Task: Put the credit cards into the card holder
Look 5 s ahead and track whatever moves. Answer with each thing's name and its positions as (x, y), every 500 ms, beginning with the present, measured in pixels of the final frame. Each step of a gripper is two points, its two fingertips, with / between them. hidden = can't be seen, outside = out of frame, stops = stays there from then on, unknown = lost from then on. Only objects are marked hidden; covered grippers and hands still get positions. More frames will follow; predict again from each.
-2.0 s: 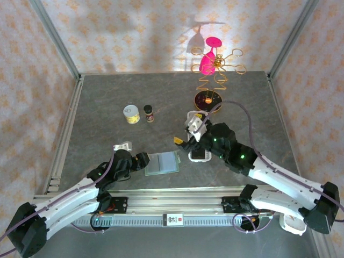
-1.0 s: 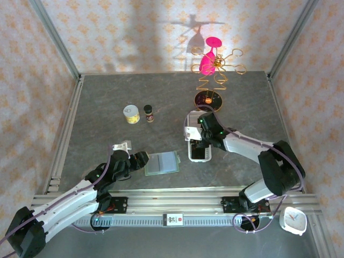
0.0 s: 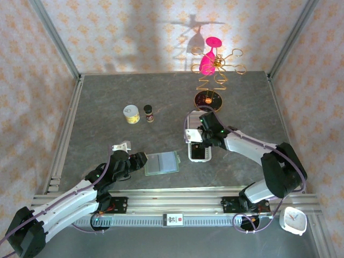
black credit card: hidden hidden (196, 130) (185, 142) (170, 154) (163, 159) (162, 159) (160, 161) (158, 162) (159, 163) (155, 163)
robot's left gripper: (140, 157)/(146, 155) (140, 158)/(145, 156) (138, 161)/(146, 158) (142, 160)/(151, 158) (143, 162)/(150, 160) stops
robot's right gripper: (198, 137)/(198, 134) (199, 136)/(199, 135) (197, 135)/(197, 134) (190, 127)/(190, 127) (168, 155)/(168, 155) (165, 157)/(165, 157) (165, 156)/(165, 156) (162, 160)/(162, 160) (160, 161)/(160, 161) (160, 161)/(166, 162) (160, 162)/(161, 162)

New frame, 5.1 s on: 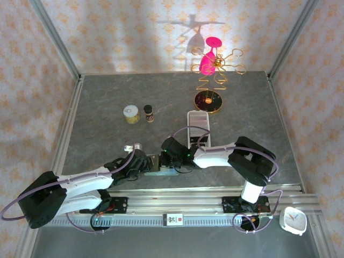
robot's left gripper: (145, 163)/(150, 161) (145, 162)/(150, 161) (145, 162)/(149, 161) (145, 162)/(150, 161) (142, 163)/(150, 160) (136, 163)/(141, 161) (129, 163)/(134, 160) (122, 160)/(128, 156) (134, 157)/(142, 152) (137, 157)/(145, 153) (138, 158)/(146, 154)
robot's right gripper: (160, 162)/(160, 162) (158, 160)/(161, 161) (167, 161)/(172, 162) (166, 164)/(171, 165) (158, 163)/(162, 164) (151, 161)/(155, 162) (140, 158)/(144, 158) (129, 142)/(132, 143) (179, 113)/(186, 107) (203, 141)/(206, 128) (199, 139)/(199, 127)

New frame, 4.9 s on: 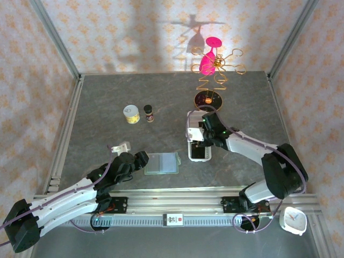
black credit card: hidden hidden hidden hidden hidden (179, 138) (166, 157) (164, 160) (163, 160) (163, 161) (159, 161)
robot's left gripper: (138, 158)/(146, 154) (138, 158)/(146, 154) (138, 159)/(146, 155) (138, 159)/(146, 155) (137, 161)/(148, 157) (141, 161)/(152, 158) (144, 162)/(152, 161) stops
robot's right gripper: (199, 140)/(200, 127) (198, 138)/(198, 131) (198, 136)/(198, 135) (200, 137)/(200, 136) (197, 138)/(197, 138) (182, 137)/(182, 137) (168, 156)/(168, 156) (167, 158)/(167, 158) (166, 159)/(166, 159) (165, 161)/(165, 161) (162, 161)/(162, 161)

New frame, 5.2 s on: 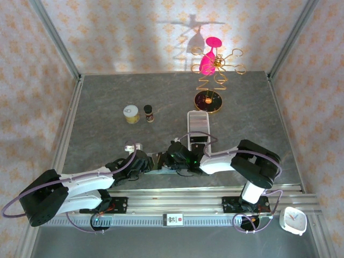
robot's left gripper: (145, 162)/(151, 161) (146, 162)/(151, 161) (146, 162)/(152, 161) (145, 163)/(151, 161) (145, 162)/(150, 161) (146, 162)/(151, 161) (146, 163)/(149, 161) (144, 163)/(150, 160) (132, 165)/(139, 160) (130, 161)/(138, 156) (137, 157)/(146, 154)
robot's right gripper: (159, 160)/(161, 161) (163, 162)/(166, 163) (160, 162)/(160, 162) (159, 159)/(162, 160) (168, 162)/(174, 163) (164, 162)/(170, 163) (157, 161)/(162, 163) (151, 157)/(155, 159) (145, 156)/(149, 158) (162, 125)/(167, 125) (197, 133)/(203, 118)

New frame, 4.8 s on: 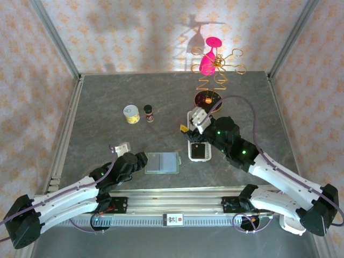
black credit card: (199, 139) hidden hidden hidden hidden hidden hidden hidden (180, 145) (174, 149) (168, 153)
robot's left gripper: (135, 159)/(144, 155) (138, 157)/(147, 154) (139, 158)/(148, 155) (140, 159)/(148, 156) (140, 159)/(149, 157) (141, 161)/(150, 159) (141, 161)/(150, 159) (142, 161)/(153, 159) (143, 159)/(154, 158) (144, 161)/(153, 161) (145, 161)/(152, 161)
robot's right gripper: (182, 125)/(194, 112) (203, 140)/(204, 126) (199, 139)/(198, 126) (199, 137)/(199, 131) (200, 136)/(200, 134) (200, 136)/(200, 133) (201, 134)/(201, 134) (194, 137)/(194, 137) (183, 145)/(183, 145) (173, 157)/(173, 157) (167, 155)/(167, 155)

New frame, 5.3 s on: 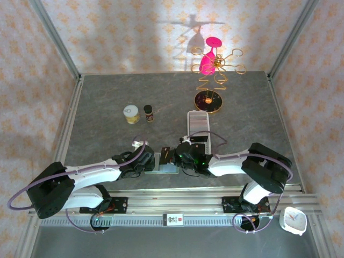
black credit card: (164, 156) (164, 158) (164, 159) (163, 161) (159, 161) (159, 162) (157, 162) (154, 162) stops
robot's right gripper: (167, 155)/(167, 155) (166, 158)/(166, 158) (165, 160)/(165, 160) (165, 161)/(165, 161) (161, 160)/(161, 160) (162, 161)/(166, 162) (163, 162)/(163, 162) (158, 161)/(158, 161) (166, 160)/(169, 161) (166, 163)/(170, 164) (160, 162)/(163, 163)

